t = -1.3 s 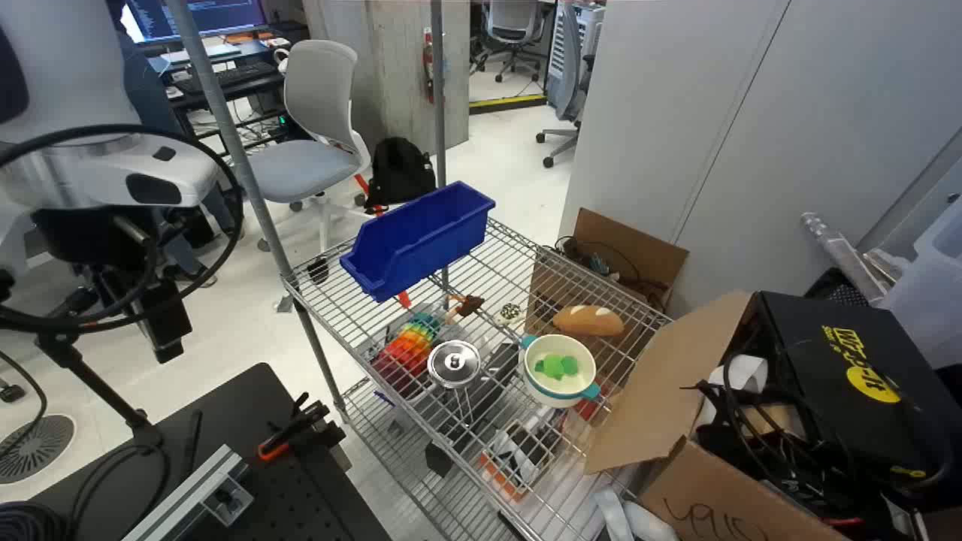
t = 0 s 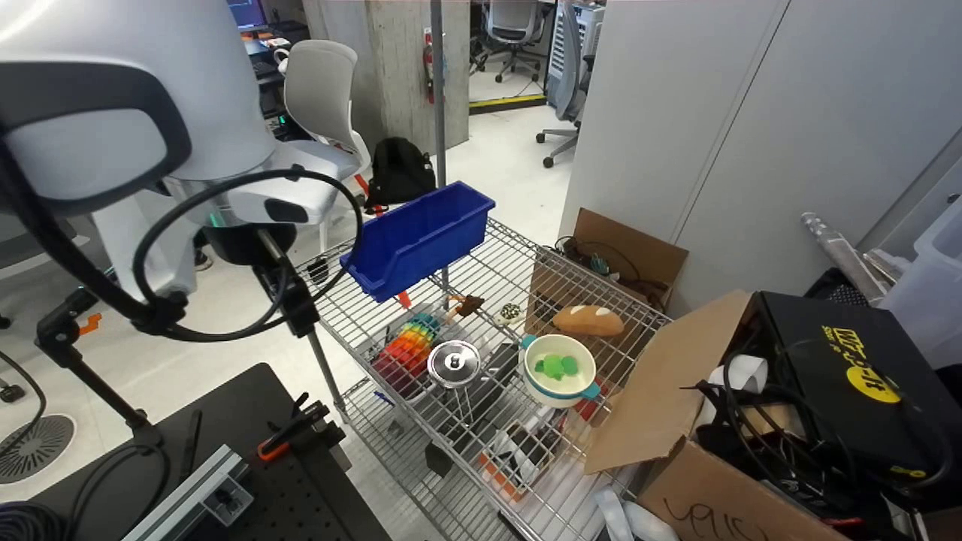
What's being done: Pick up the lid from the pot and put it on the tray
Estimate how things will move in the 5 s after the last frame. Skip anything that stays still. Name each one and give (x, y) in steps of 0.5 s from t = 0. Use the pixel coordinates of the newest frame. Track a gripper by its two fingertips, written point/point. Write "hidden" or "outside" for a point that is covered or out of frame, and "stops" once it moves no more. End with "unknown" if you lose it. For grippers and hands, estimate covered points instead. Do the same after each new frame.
silver pot lid: (452, 362) (452, 362) (452, 362) (452, 362) (452, 362) (452, 362) (452, 361) (456, 357) (467, 350) (509, 386) (520, 455)
gripper: (304, 331)/(271, 287) (393, 327)/(367, 284) (433, 346)/(412, 304) (451, 356)/(431, 315) (458, 369)/(440, 330) (460, 369)/(443, 332) (459, 364)/(450, 340) (459, 357)/(456, 349) (470, 347)/(468, 338) (515, 389)/(515, 379) (527, 464)/(528, 453)

